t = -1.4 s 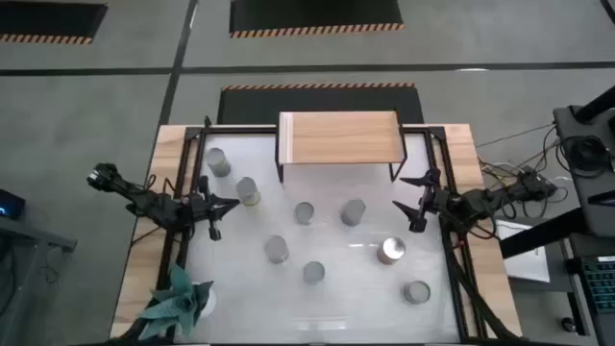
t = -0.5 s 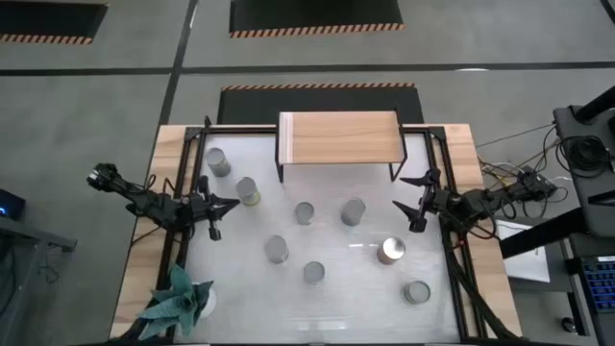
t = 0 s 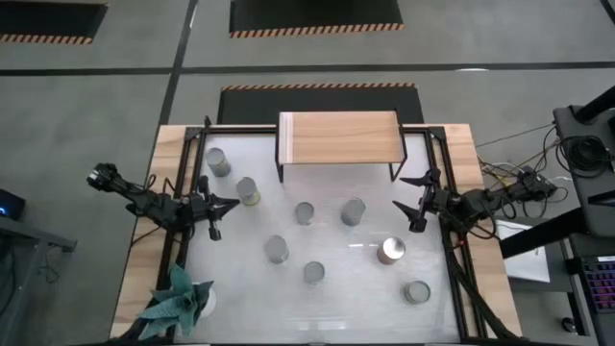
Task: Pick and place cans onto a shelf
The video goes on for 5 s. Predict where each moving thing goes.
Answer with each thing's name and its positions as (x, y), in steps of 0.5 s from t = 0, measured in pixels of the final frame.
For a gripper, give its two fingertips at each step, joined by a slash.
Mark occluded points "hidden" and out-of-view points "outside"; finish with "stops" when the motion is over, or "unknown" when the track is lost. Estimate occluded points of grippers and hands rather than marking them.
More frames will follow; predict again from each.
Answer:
robot's left gripper: (240, 202)/(240, 202) (240, 202)/(240, 202) (240, 202)/(240, 202) (240, 202)/(240, 202) (240, 202)/(240, 202) (240, 202)/(240, 202) (240, 202)/(240, 202) (237, 197)/(237, 197) (227, 187)/(227, 187) (223, 183)/(223, 183) (220, 188)/(220, 188)

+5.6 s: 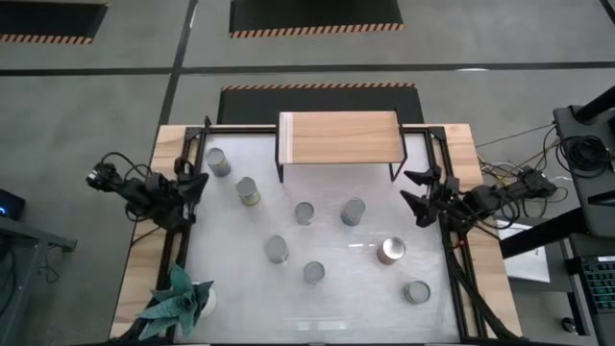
tin can with teal label: (353, 212) (353, 212) (353, 212) (352, 213) (350, 213) (348, 213) (347, 214) (337, 207) (339, 166) hidden hidden
robot's right gripper: (393, 195)/(398, 177) (377, 200)/(383, 180) (373, 218)/(379, 198) (369, 219)/(375, 200) (358, 220)/(362, 201) (348, 223)/(352, 204) (346, 222)/(350, 206) (336, 210)/(343, 195) (336, 151)/(350, 139) (329, 144)/(345, 133) (331, 139)/(350, 126)

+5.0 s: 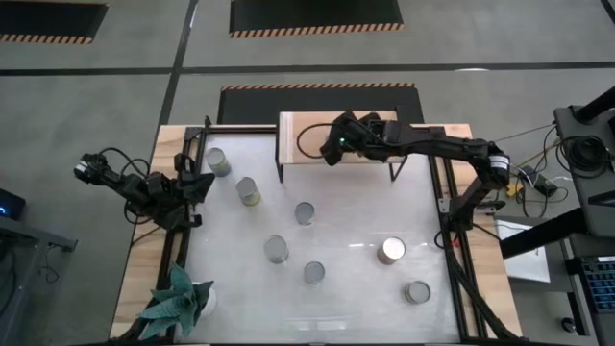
tin can with teal label: hidden (337, 137) (337, 137) (326, 141) (317, 141) (309, 139) stops
robot's left gripper: (215, 177)/(215, 177) (215, 177)/(215, 177) (216, 178)/(216, 178) (216, 178)/(216, 178) (216, 178)/(216, 178) (216, 178)/(216, 178) (217, 178)/(217, 178) (229, 184)/(229, 184) (240, 185)/(240, 185) (244, 181)/(244, 181) (239, 173)/(251, 181)
robot's right gripper: (331, 139)/(350, 126) (353, 131)/(367, 117) (353, 126)/(353, 126) (338, 137)/(338, 137) (339, 142)/(339, 142) (321, 138)/(321, 138) (320, 137)/(320, 137) (334, 169)/(334, 169) (352, 199)/(352, 199) (359, 198)/(359, 198) (361, 200)/(361, 200)

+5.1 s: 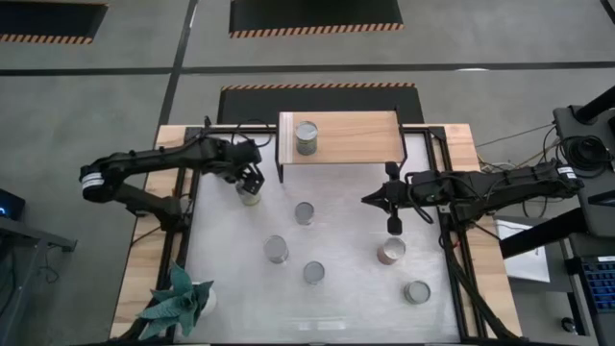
robot's left gripper: (238, 173)/(252, 182) (238, 177)/(255, 188) (241, 181)/(255, 190) (240, 183)/(255, 192) (232, 184)/(249, 195) (231, 184)/(248, 194) (230, 183)/(249, 195) (231, 186)/(250, 197) (234, 188)/(251, 197) (235, 184)/(251, 193) (241, 124)/(259, 134)

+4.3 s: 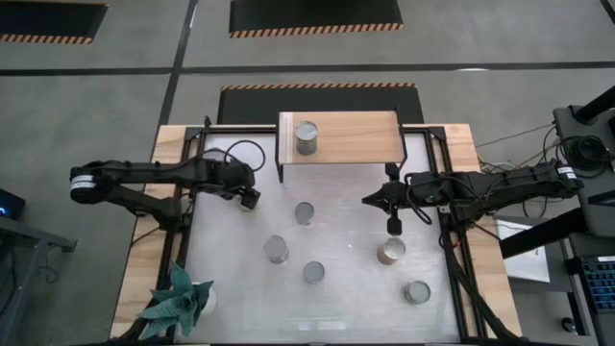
tin can with yellow-green label: (245, 198) hidden hidden hidden hidden (294, 116) stops
robot's left gripper: (236, 188)/(251, 196) (235, 147)/(252, 157) (255, 91)/(274, 105) (273, 86)/(290, 99) (289, 101)/(304, 114) (291, 104)/(305, 116) (290, 105)/(306, 118) (291, 104)/(306, 118) (284, 103)/(293, 120) (277, 113)/(278, 115) (271, 99)/(271, 99)
robot's right gripper: (362, 201)/(362, 201) (362, 201)/(362, 201) (362, 201)/(362, 201) (362, 202)/(362, 202) (362, 202)/(362, 202) (362, 202)/(362, 202) (362, 202)/(362, 202) (362, 202)/(362, 202) (361, 192)/(361, 192) (344, 130)/(344, 130) (327, 83)/(327, 83)

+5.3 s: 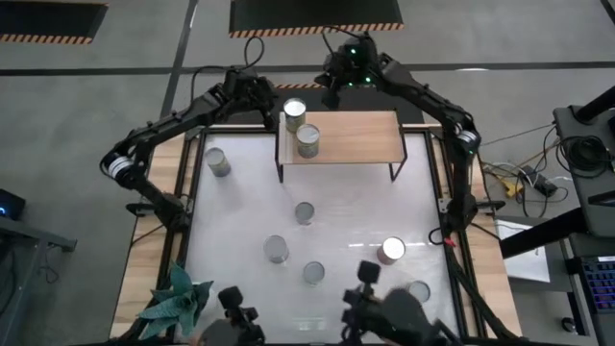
tin can with yellow-green label: (295, 115) (297, 116) (298, 117) (301, 119) (306, 120) stops
robot's left gripper: (280, 99)/(280, 99) (289, 102)/(289, 102) (281, 105)/(281, 105) (290, 106)/(290, 106) (298, 107)/(298, 107) (299, 106)/(299, 106) (289, 120)/(289, 120) (274, 175)/(274, 175) (272, 187)/(272, 187) stops
robot's right gripper: (315, 80)/(315, 80) (311, 90)/(311, 90) (317, 92)/(317, 92) (316, 95)/(316, 95) (317, 98)/(317, 98) (318, 100)/(318, 100) (333, 121)/(333, 121) (357, 203)/(357, 203) (394, 247)/(394, 247) (394, 252)/(400, 242) (403, 262)/(408, 240)

